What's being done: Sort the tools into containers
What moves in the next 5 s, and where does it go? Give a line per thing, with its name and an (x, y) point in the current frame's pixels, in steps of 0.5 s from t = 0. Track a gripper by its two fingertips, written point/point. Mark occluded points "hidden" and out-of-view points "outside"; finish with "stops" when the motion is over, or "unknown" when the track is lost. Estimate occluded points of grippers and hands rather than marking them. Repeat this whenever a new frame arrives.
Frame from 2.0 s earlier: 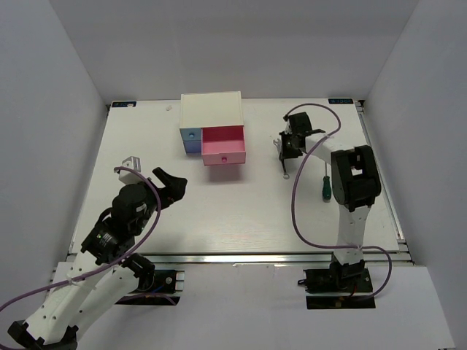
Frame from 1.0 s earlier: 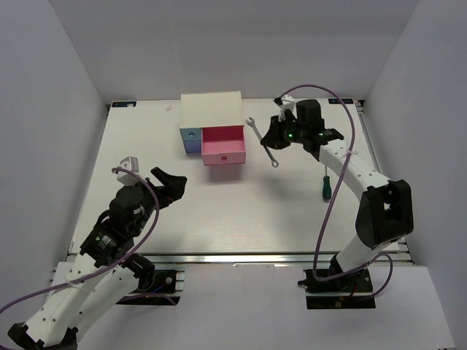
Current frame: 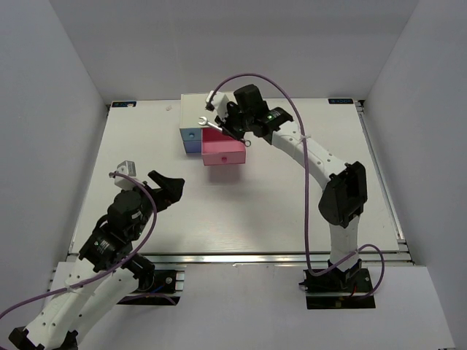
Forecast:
silver wrench: (225, 132) hidden hidden hidden hidden (226, 144) stops
robot's left gripper: (163, 188)/(182, 179) (161, 190)/(179, 181) (157, 194)/(174, 185) (155, 196)/(172, 187) (159, 194)/(177, 185) (167, 188)/(185, 181) (173, 186)/(191, 179) stops
robot's right gripper: (224, 132)/(225, 131) (229, 138)/(229, 137) (232, 141)/(232, 140) (226, 140)/(226, 138) (224, 141)/(225, 129) (240, 125)/(240, 125) (245, 154)/(245, 154) (243, 151)/(243, 151) (243, 146)/(243, 146) (245, 140)/(246, 138) (245, 145)/(247, 141)

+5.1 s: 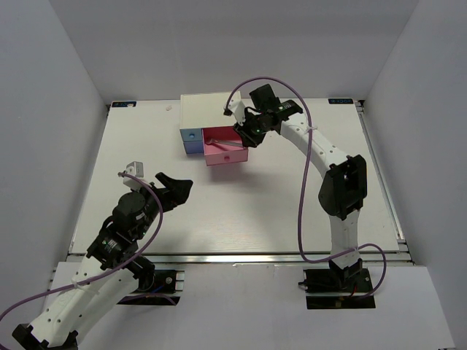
robot's right gripper: (245, 145)/(247, 141) (246, 143)/(246, 143) (244, 144)/(244, 144) (240, 144)/(240, 144) (242, 138)/(242, 138) (244, 139)/(244, 139) (237, 142)/(238, 141) (231, 145)/(234, 139) (226, 149)/(228, 142) (227, 149)/(229, 144) (228, 145)/(228, 144)

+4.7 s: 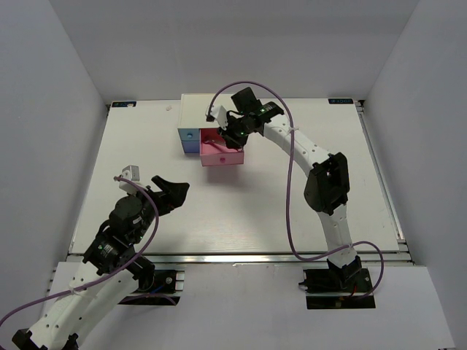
pink drawer: (222, 147) (222, 147) (222, 147) (222, 147) (222, 147) (222, 147) (222, 147) (222, 146) (223, 138) (222, 133) (222, 133)
robot's left gripper: (169, 190)/(187, 183) (169, 190)/(187, 183) (169, 190)/(187, 183) (169, 191)/(187, 184) (170, 190)/(188, 183) (170, 190)/(188, 183) (196, 180)/(199, 178) (221, 171)/(221, 171) (219, 147)/(227, 141) (209, 139)/(214, 134) (213, 138)/(213, 138)
robot's right gripper: (228, 147)/(229, 145) (227, 148)/(230, 142) (229, 149)/(231, 145) (230, 147)/(232, 144) (229, 146)/(231, 144) (224, 149)/(231, 142) (230, 132)/(231, 129) (233, 126)/(236, 120) (243, 127)/(247, 121) (250, 129)/(254, 124) (254, 135)/(259, 128)

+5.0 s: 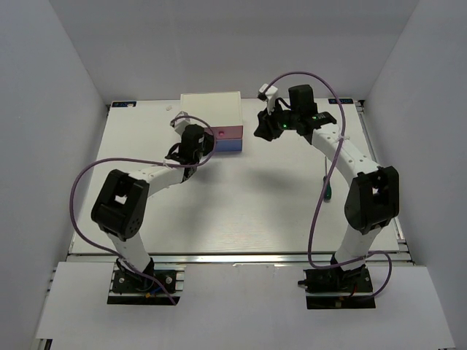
wide blue drawer: (212, 146) (212, 146) (210, 144) (209, 142) (210, 141) (211, 141) (211, 141) (211, 140) (211, 146) (212, 155) (212, 155)
robot's left gripper: (213, 137)/(213, 137) (203, 163)/(212, 157) (212, 151)/(220, 146) (203, 150)/(210, 144) (206, 142)/(211, 138) (208, 141)/(211, 139) (208, 142)/(213, 138) (210, 141)/(213, 139) (209, 152)/(212, 150) (209, 170)/(216, 165) (196, 169)/(209, 162)
robot's right gripper: (254, 134)/(259, 128) (259, 148)/(266, 137) (267, 146)/(272, 137) (267, 146)/(272, 138) (267, 148)/(272, 140) (267, 149)/(273, 141) (267, 152)/(273, 144) (268, 152)/(273, 144) (268, 154)/(274, 146) (272, 157)/(279, 150) (303, 162)/(316, 159)

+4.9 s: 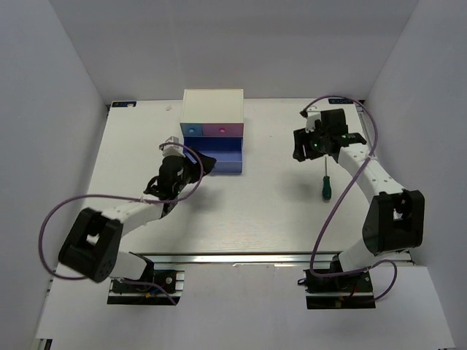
green-handled screwdriver: (326, 181) (326, 181) (325, 178) (321, 174) (288, 147) (222, 127) (216, 137) (214, 151) (214, 155) stops
robot's left gripper: (202, 167)/(214, 159) (166, 187)/(181, 175) (157, 200)/(172, 186) (157, 201)/(172, 187) (157, 201)/(172, 187) (154, 202)/(169, 188) (151, 204)/(165, 190) (158, 198)/(171, 184) (187, 181)/(187, 180) (201, 172)/(202, 171) (208, 169)/(209, 167)
robot's right gripper: (294, 156)/(307, 152) (320, 184)/(333, 183) (321, 189)/(329, 189) (316, 185)/(324, 185) (289, 157)/(296, 155) (234, 144)/(239, 138) (225, 153)/(227, 146) (227, 154)/(229, 143) (225, 130)/(227, 117) (219, 133)/(220, 118) (220, 125)/(221, 116)

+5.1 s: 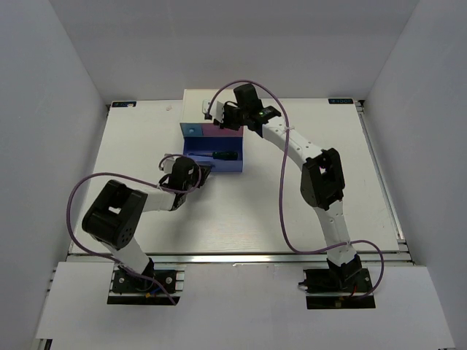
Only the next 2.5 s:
wide blue drawer: (212, 155) (217, 150) (221, 145) stops
white drawer cabinet: (212, 119) (216, 118) (221, 120) stops
robot's left gripper: (209, 169)/(210, 167) (216, 161)/(217, 159) (215, 149)/(216, 145) (214, 150)/(216, 145) (204, 151)/(211, 141) (180, 143)/(197, 138)
robot's right gripper: (220, 123)/(221, 119) (223, 122)/(223, 121) (228, 126)/(228, 125) (228, 127)/(228, 125) (227, 141)/(231, 121) (244, 115)/(260, 97)

